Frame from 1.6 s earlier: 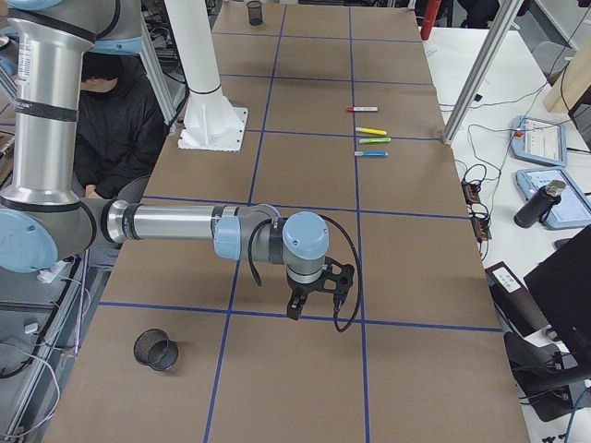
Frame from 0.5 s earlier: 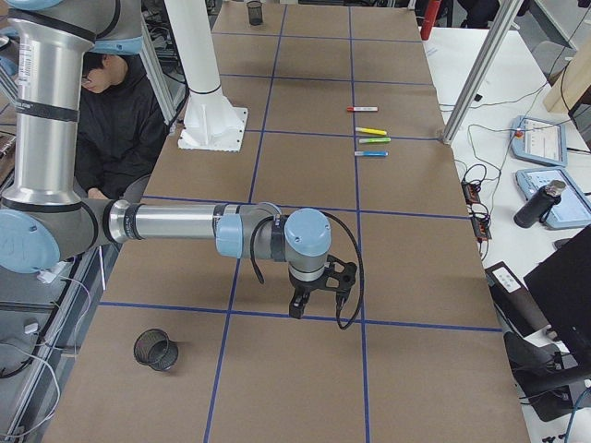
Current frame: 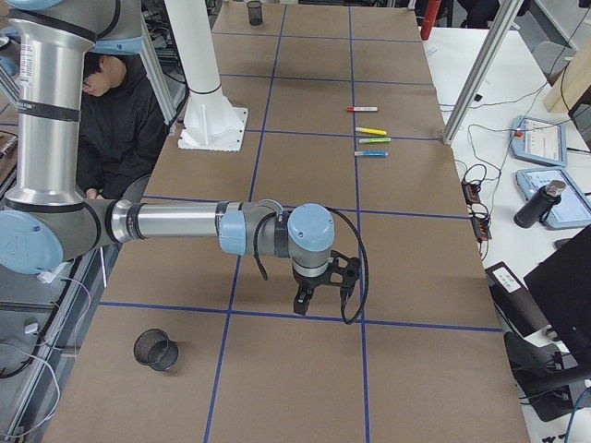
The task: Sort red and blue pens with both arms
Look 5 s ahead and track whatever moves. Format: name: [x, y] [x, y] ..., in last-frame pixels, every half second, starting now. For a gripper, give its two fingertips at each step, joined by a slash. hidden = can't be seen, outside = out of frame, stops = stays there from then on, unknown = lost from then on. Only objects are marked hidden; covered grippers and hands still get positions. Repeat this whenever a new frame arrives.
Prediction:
red and white pen: [362, 109] [362, 109] [362, 109] [362, 109] [362, 109] [362, 109] [362, 109] [362, 109] [363, 107] [372, 92] [379, 76]
robot's left gripper: outside/[318, 2] outside [357, 2]/[355, 11] [373, 30]/[372, 38] [373, 70]/[375, 80] [364, 93]/[365, 104] [359, 101]/[360, 111] [357, 106]/[358, 115] [355, 111]/[356, 115] [359, 106]/[359, 108] [372, 80]/[373, 82]
robot's right gripper: [315, 276]/[304, 308] [346, 258]/[340, 288] [368, 229]/[368, 257] [370, 209]/[372, 236] [373, 191]/[375, 216] [379, 182]/[381, 205] [381, 175]/[384, 198] [382, 172]/[384, 195] [382, 172]/[384, 194] [382, 168]/[385, 191] [387, 151]/[392, 170]

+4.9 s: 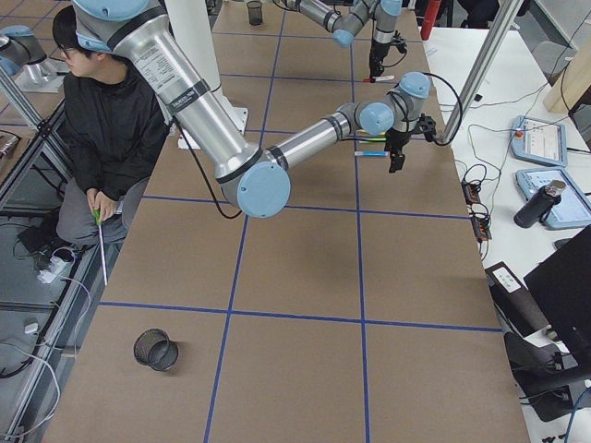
blue pen: [371, 153] [371, 153] [371, 153] [371, 153] [371, 153] [371, 153] [371, 153] [373, 151] [378, 148] [385, 146] [396, 161]
red and white pen: [379, 79] [378, 62] [378, 45] [375, 34] [370, 29] [365, 23] [364, 21] [364, 20] [363, 19] hidden hidden
robot's left gripper: [370, 85]/[371, 87] [372, 58]/[373, 60] [368, 46]/[369, 48] [367, 35]/[368, 37] [356, 29]/[356, 31] [355, 28]/[355, 30] [355, 26]/[356, 28] [355, 26]/[355, 28] [354, 24]/[354, 26] [349, 6]/[349, 8] outside
robot's right gripper: [386, 154]/[390, 174] [389, 144]/[395, 161] [383, 139]/[388, 155] [373, 144]/[377, 159] [368, 147]/[372, 161] [364, 149]/[367, 162] [363, 150]/[365, 159] [364, 154]/[365, 157] [371, 146]/[372, 149] [377, 143]/[378, 146] [389, 150]/[389, 152]

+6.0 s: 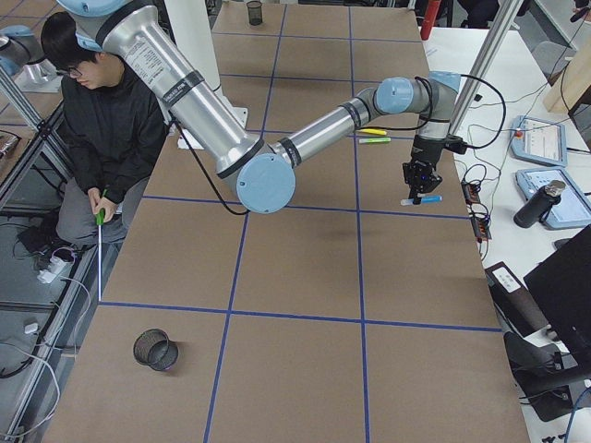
blue pen: [421, 200] [400, 221] [379, 242] [359, 255] [343, 252] [342, 250] [339, 253] [322, 264] [305, 275] [280, 288] [235, 305]
robot's left gripper: outside outside outside outside [244, 1]/[246, 1] [244, 4]/[246, 4] [242, 3]/[250, 3] outside outside outside outside
robot's right gripper: [412, 203]/[416, 205] [402, 232]/[406, 235] [376, 252]/[379, 257] [347, 252]/[348, 257] [333, 248]/[333, 253] [333, 247]/[333, 252] [330, 248]/[330, 254] [321, 256]/[321, 261] [302, 271]/[301, 276] [265, 284]/[263, 290] [225, 299]/[222, 305]

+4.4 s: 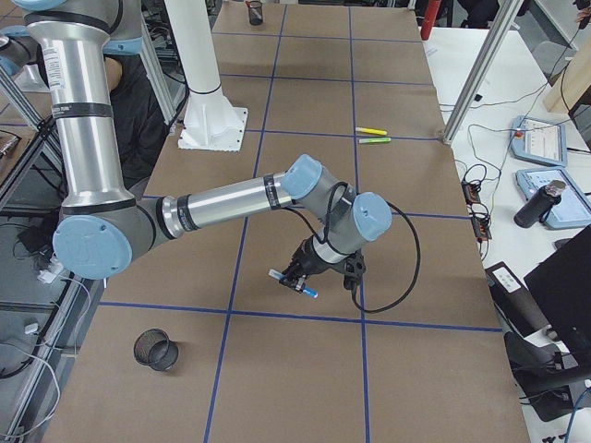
blue pen: [293, 283] [248, 300] [206, 309] [177, 315] [158, 322] [139, 329] hidden hidden hidden [153, 353] [153, 353]
robot's right gripper: [276, 280]/[274, 285] [236, 295]/[234, 301] [196, 301]/[194, 307] [162, 308]/[159, 315] [143, 315]/[140, 322] [132, 322]/[128, 329] [129, 324]/[124, 330] [136, 317]/[120, 340] [174, 314]/[155, 348] [243, 312]/[233, 348] [309, 308]/[302, 342]

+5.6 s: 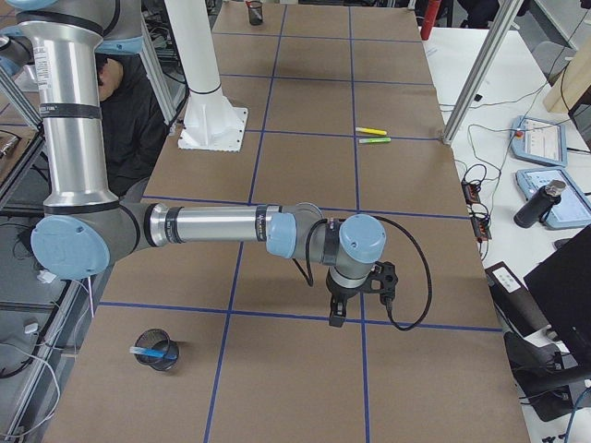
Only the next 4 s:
robot's right gripper: [335, 286]/[332, 320] [344, 280]/[341, 314] [345, 281]/[341, 314] [345, 278]/[340, 310] [345, 273]/[340, 304] stops

